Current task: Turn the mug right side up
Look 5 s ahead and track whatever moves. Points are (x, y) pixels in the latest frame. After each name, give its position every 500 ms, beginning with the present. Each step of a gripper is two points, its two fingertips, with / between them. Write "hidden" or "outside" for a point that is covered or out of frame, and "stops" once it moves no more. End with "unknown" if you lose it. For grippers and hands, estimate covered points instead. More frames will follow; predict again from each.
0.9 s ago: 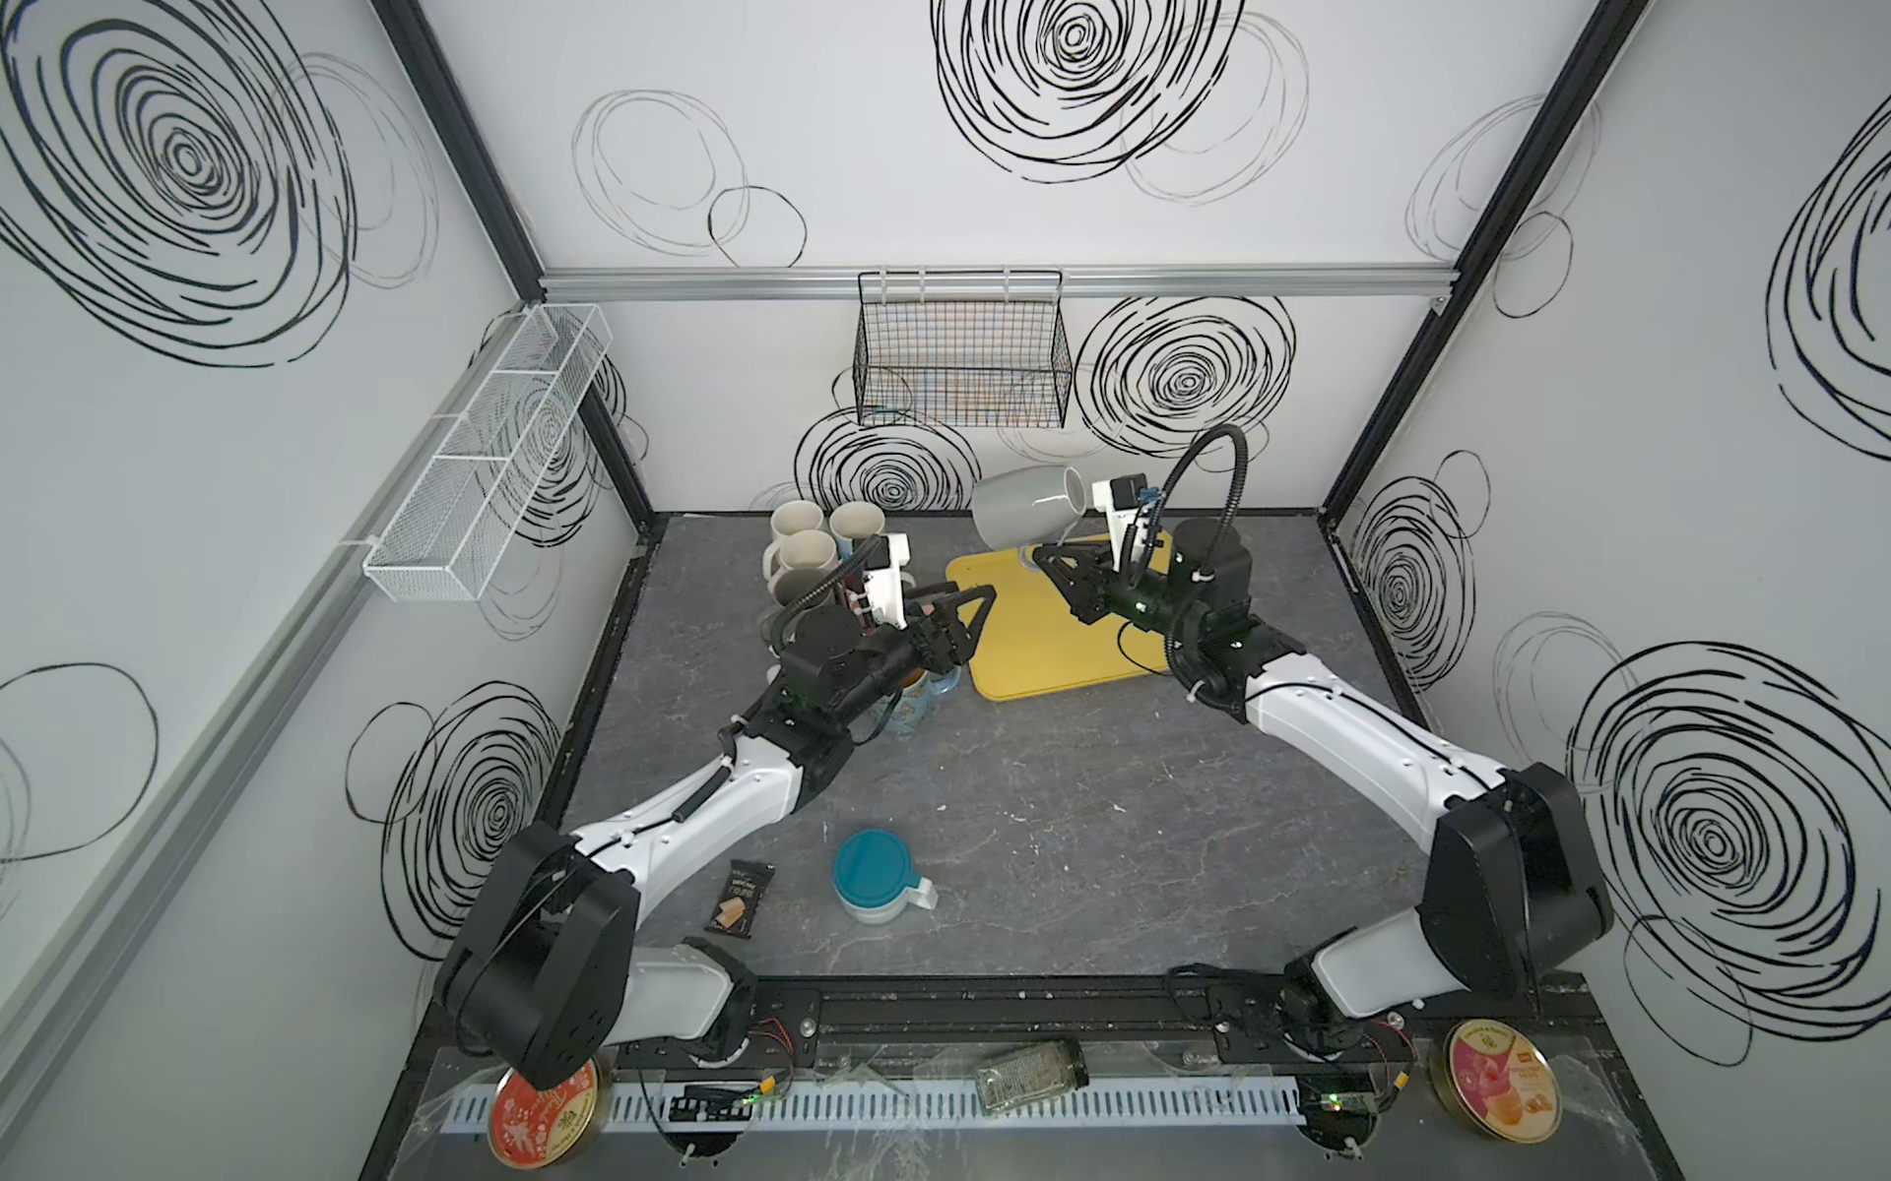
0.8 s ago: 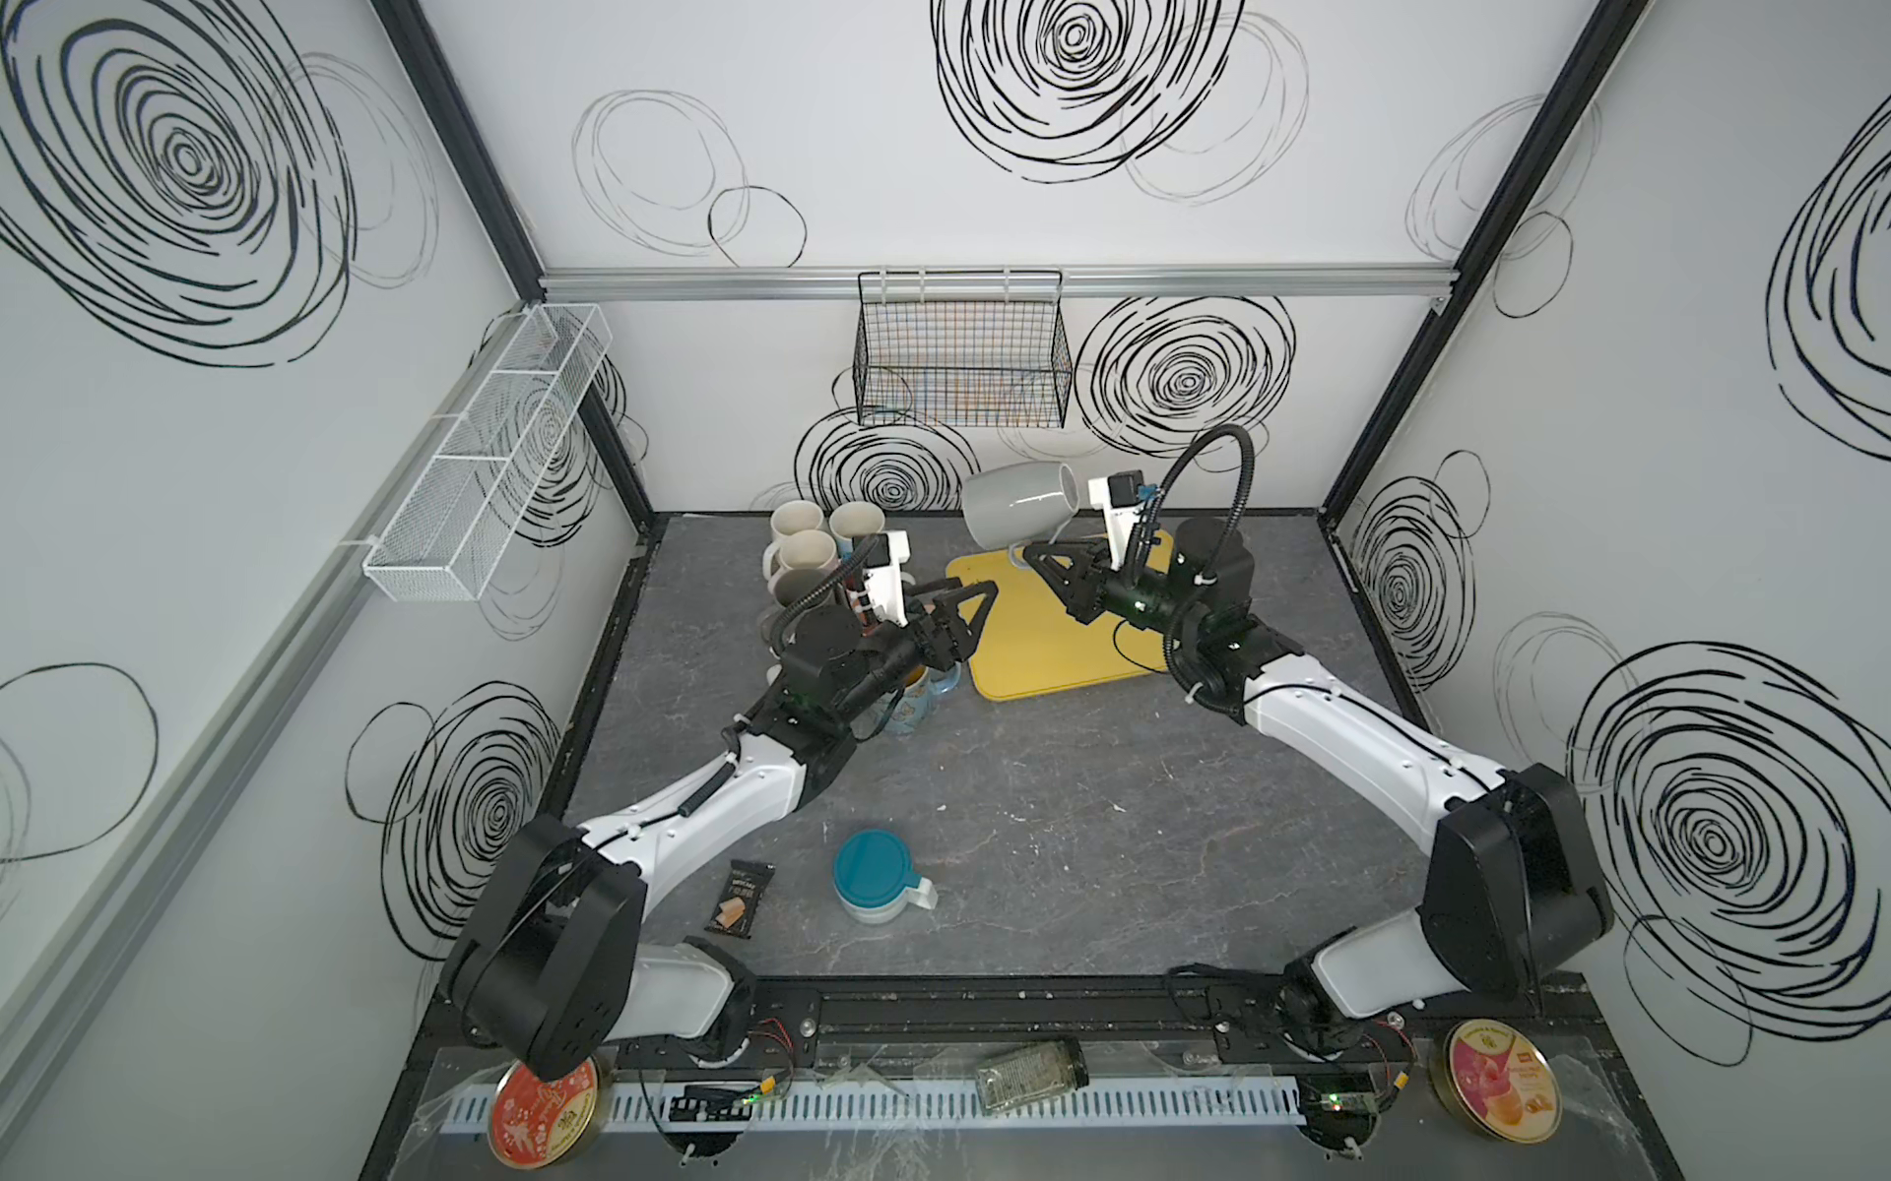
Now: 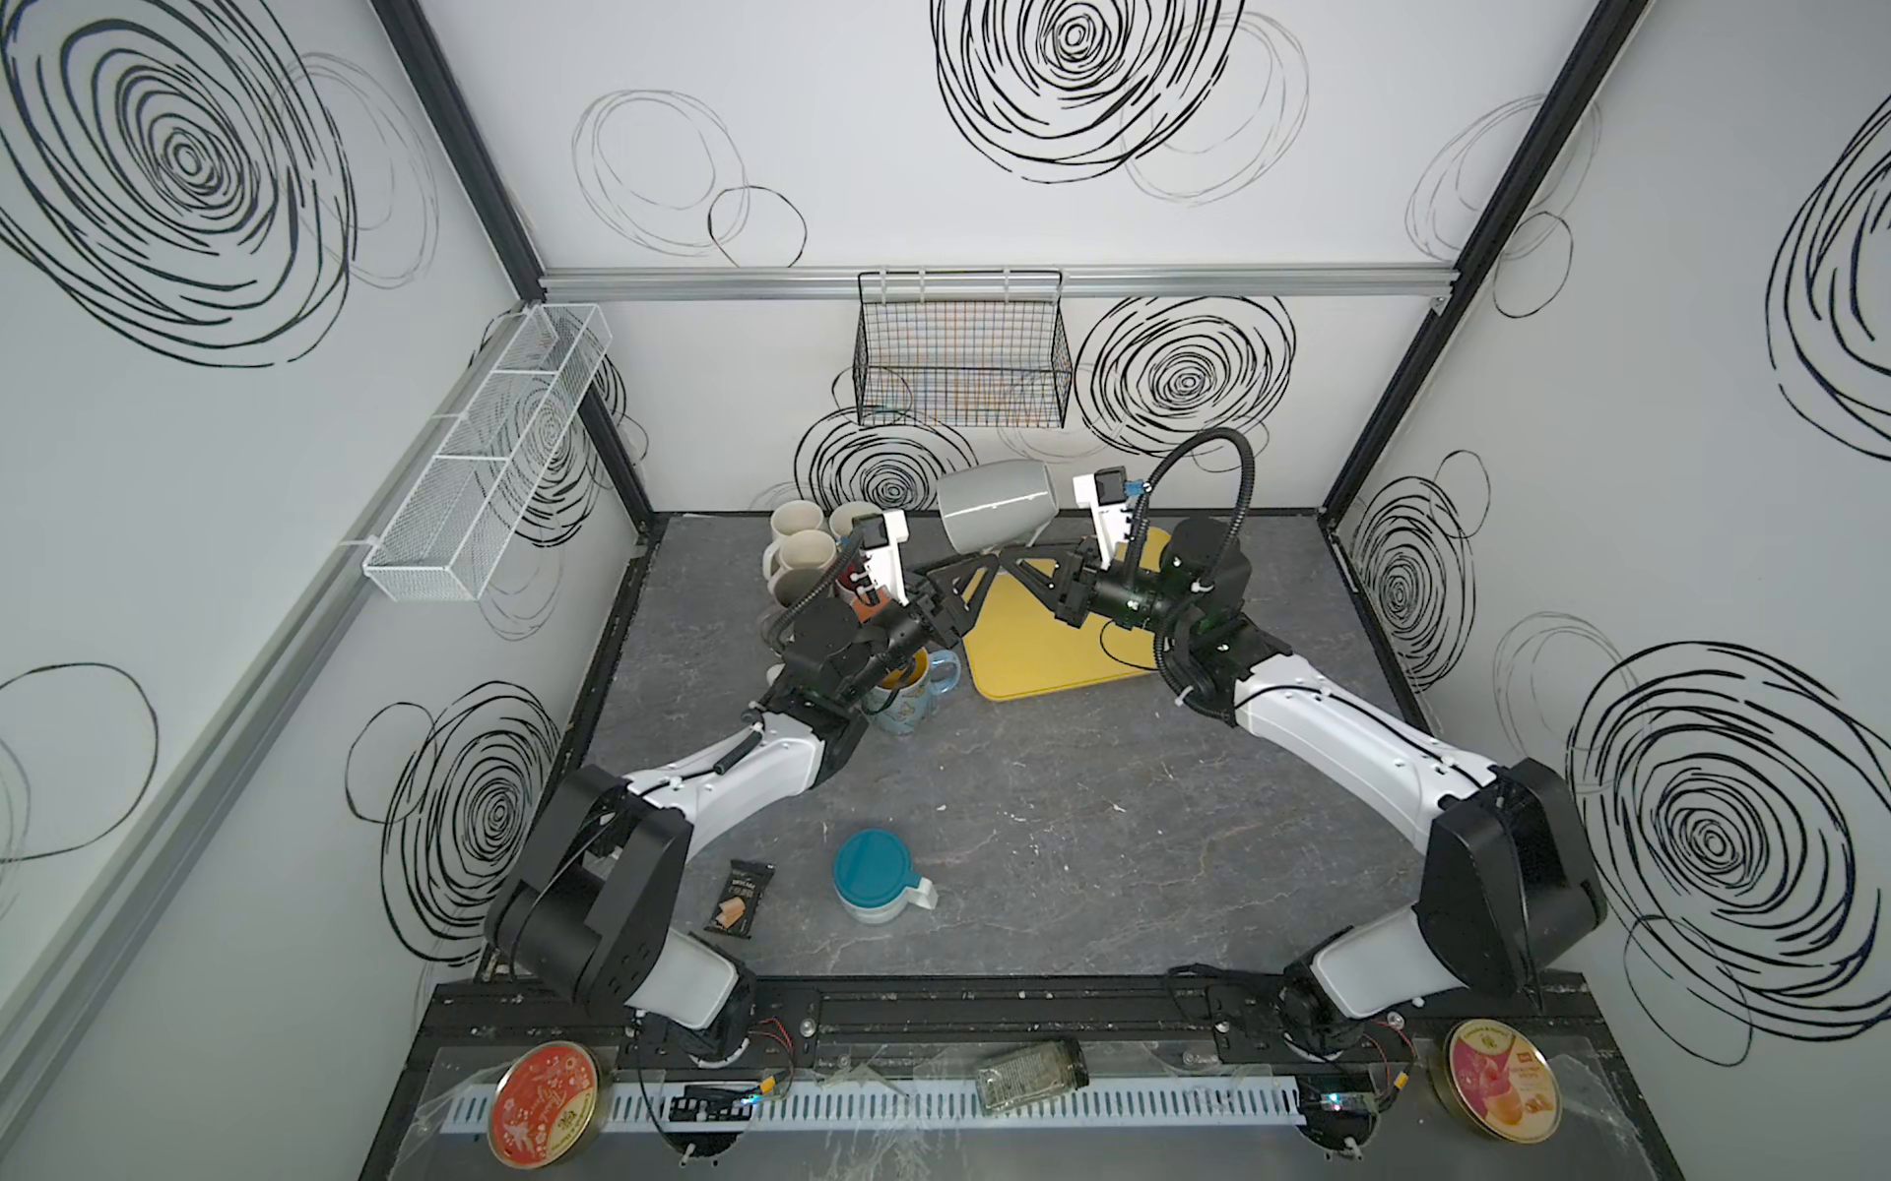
grey mug with cream interior: (996, 505) (988, 491) (990, 490) (989, 503) (977, 521) (961, 541) (922, 558) (821, 569) (788, 650) (803, 681) (822, 701)
robot's left gripper: (977, 554)/(995, 557) (982, 540)/(986, 546) (989, 540)/(992, 545) (986, 553)/(992, 556) (966, 567)/(974, 569) (943, 572)/(952, 573) (914, 590)/(923, 592) (809, 612)/(819, 613) (773, 696)/(784, 696) (798, 731)/(809, 730) (813, 743)/(824, 742)
robot's right gripper: (999, 557)/(1002, 554) (989, 544)/(989, 541) (989, 546)/(989, 544) (985, 551)/(992, 545) (991, 563)/(1007, 558) (1036, 559)/(1054, 555) (1042, 575)/(1060, 572) (1039, 585)/(1056, 582) (1035, 587)/(1053, 584) (1038, 593)/(1057, 589) (1049, 592)/(1070, 588)

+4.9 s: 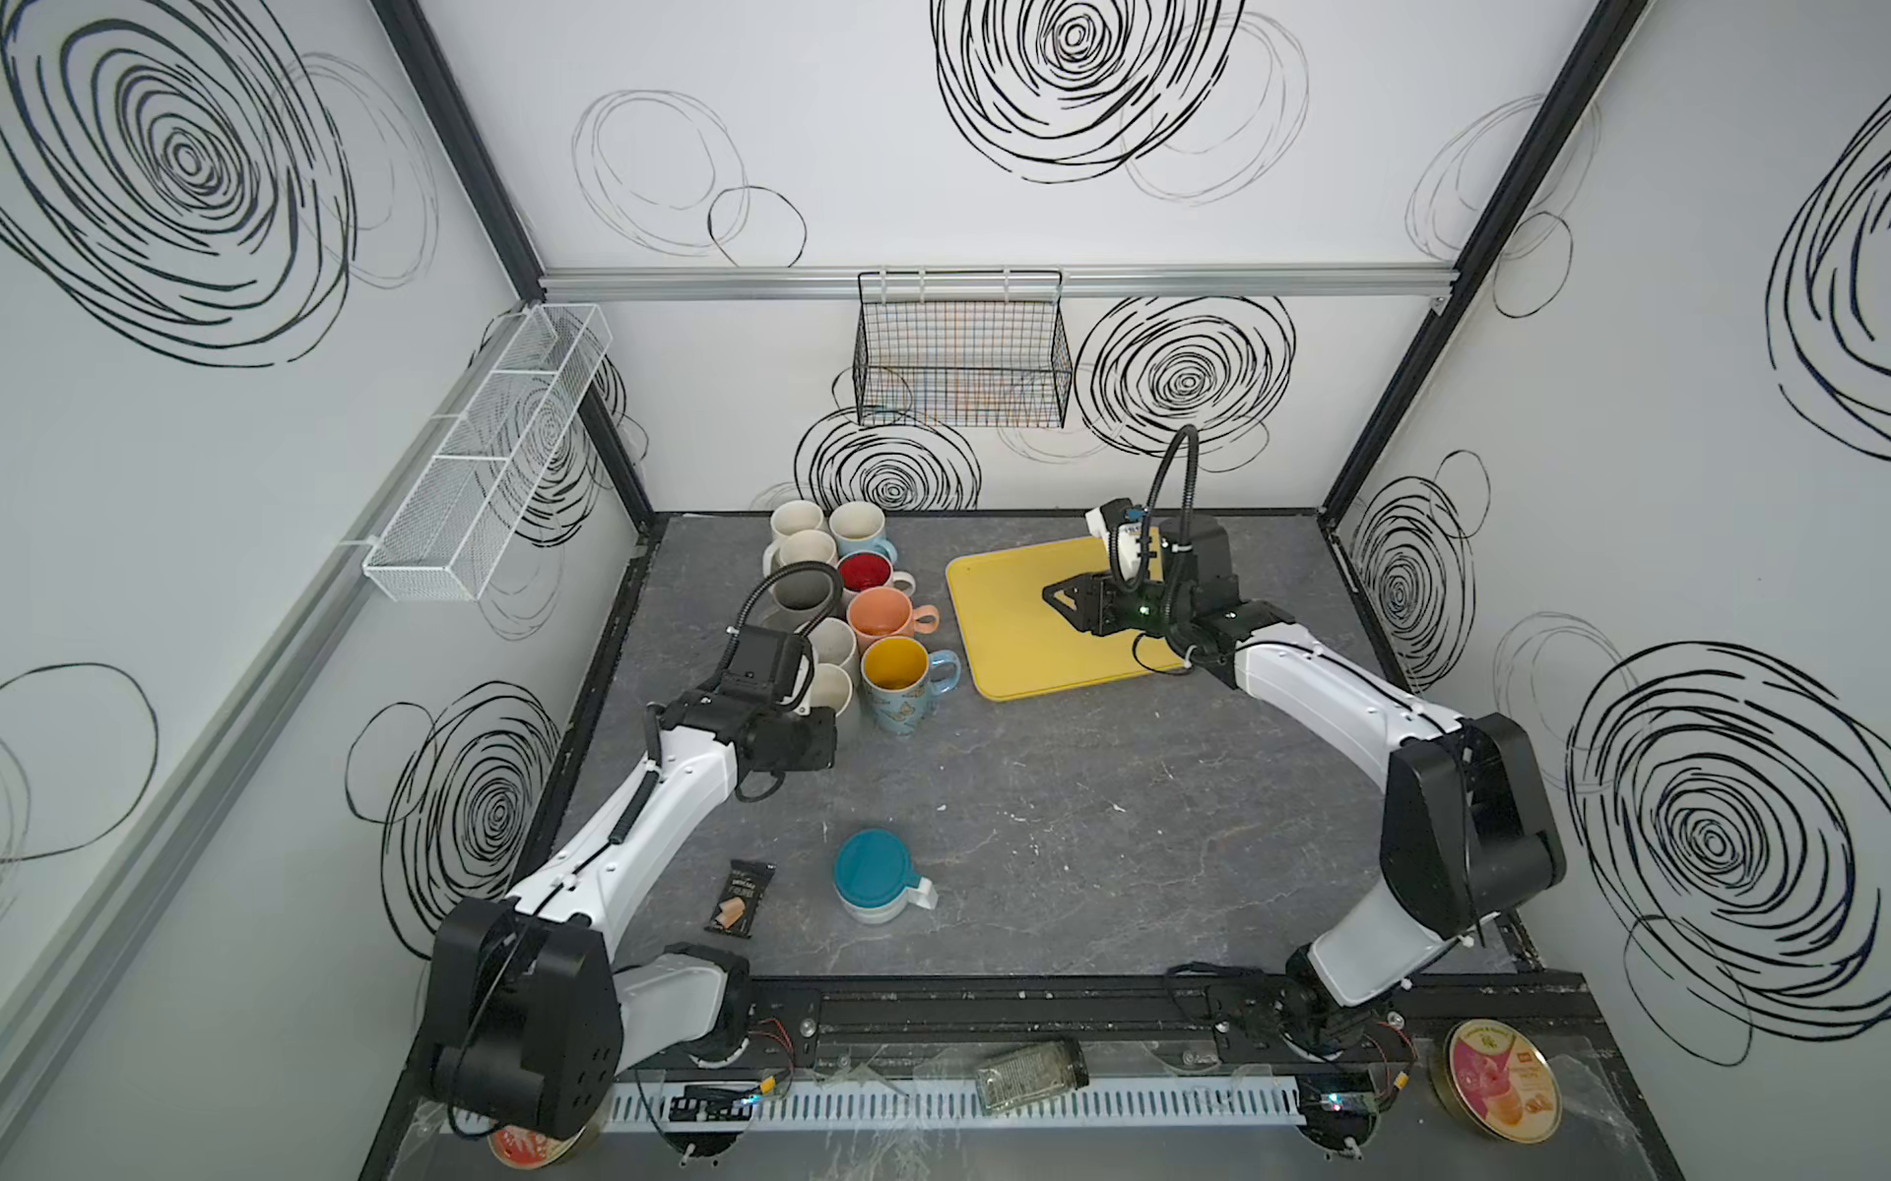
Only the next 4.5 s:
robot's left gripper: (813, 744)/(824, 743) (815, 745)/(824, 745) (802, 730)/(836, 730) (731, 616)/(786, 616) (640, 621)/(732, 613) (634, 673)/(717, 653) (643, 703)/(719, 677) (688, 688)/(764, 670) (702, 693)/(776, 677) (703, 685)/(779, 670)
robot's right gripper: (1045, 594)/(1065, 590) (1069, 587)/(1093, 583) (1132, 562)/(1166, 559) (1186, 550)/(1245, 548) (1216, 588)/(1297, 591) (1239, 653)/(1319, 662) (1242, 671)/(1316, 684) (1228, 682)/(1299, 692) (1223, 669)/(1293, 677) (1221, 668)/(1291, 676)

